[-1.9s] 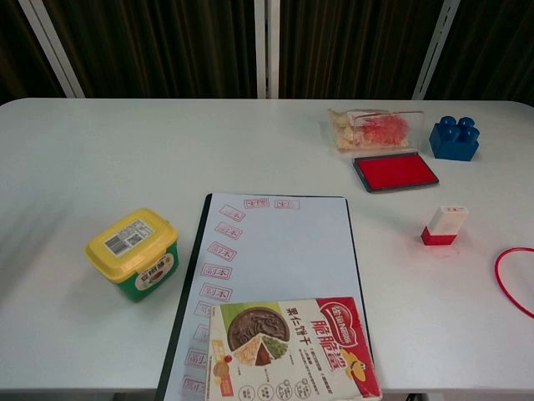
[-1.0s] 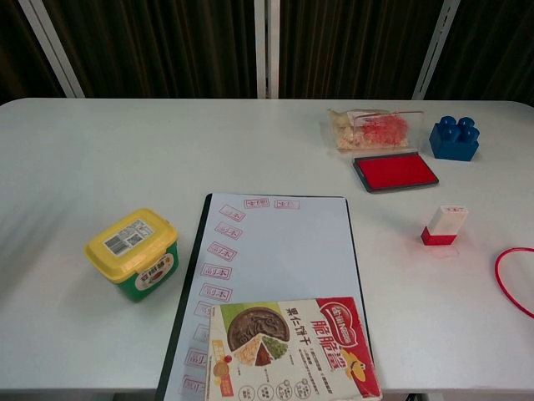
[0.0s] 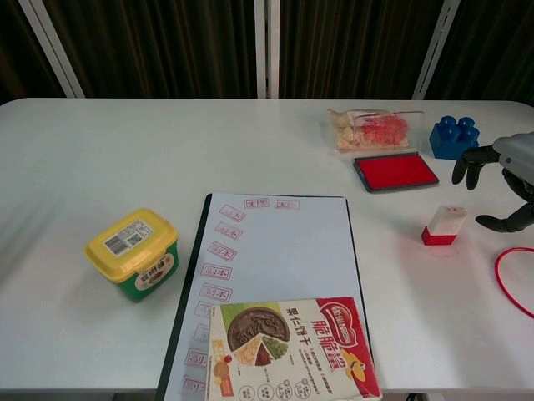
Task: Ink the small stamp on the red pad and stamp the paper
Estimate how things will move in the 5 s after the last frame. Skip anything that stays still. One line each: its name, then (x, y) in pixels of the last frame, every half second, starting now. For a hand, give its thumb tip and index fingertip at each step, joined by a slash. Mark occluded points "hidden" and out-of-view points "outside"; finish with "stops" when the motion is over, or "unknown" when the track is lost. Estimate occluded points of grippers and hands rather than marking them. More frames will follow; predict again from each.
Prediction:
small white and red stamp: (444, 226) (444, 226) (444, 225) (443, 223) (448, 197) (434, 155) (423, 146) (413, 156) (410, 160) (407, 142) (387, 132)
right robot hand: (477, 219)/(455, 183) (456, 222)/(441, 197) (451, 221)/(440, 204) (447, 220)/(439, 206) (452, 195)/(446, 181) (436, 151)/(427, 140) (426, 141)/(416, 131) (415, 151)/(406, 141) (411, 158)/(402, 147) (409, 140)/(400, 128) (390, 130)/(381, 117)

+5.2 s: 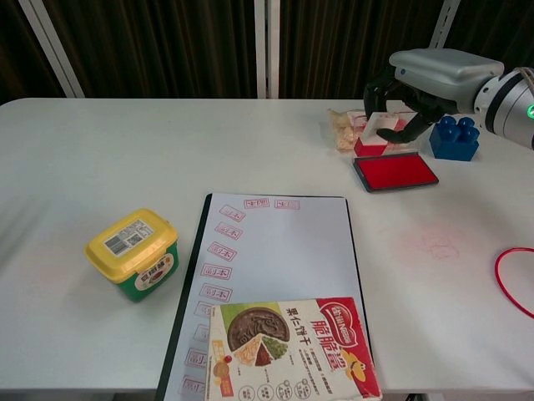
small white and red stamp: (375, 134) (340, 170) (324, 182) (320, 187) (320, 188) (320, 191) (321, 191) (320, 186) (339, 144) (407, 150) (465, 208)
right robot hand: (378, 132)/(370, 119) (339, 167)/(333, 153) (322, 180)/(317, 165) (319, 186)/(315, 170) (317, 188)/(312, 172) (318, 192)/(312, 175) (319, 196)/(313, 177) (317, 191)/(311, 172) (337, 148)/(331, 127) (407, 155)/(400, 134) (467, 213)/(458, 198)

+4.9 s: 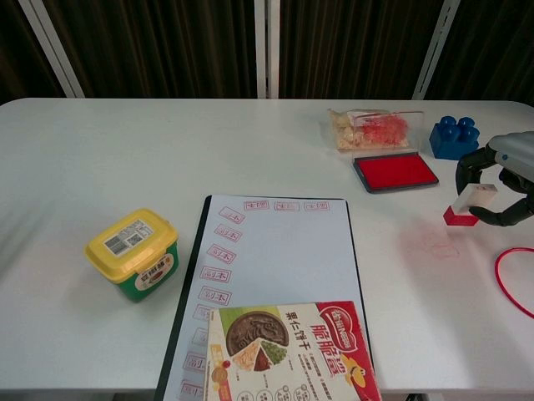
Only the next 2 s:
small white and red stamp: (469, 205) (451, 221) (451, 228) stops
right robot hand: (471, 210)/(462, 195) (452, 226)/(443, 211) (452, 233)/(443, 218) (453, 234)/(433, 211) (502, 211)/(477, 170)

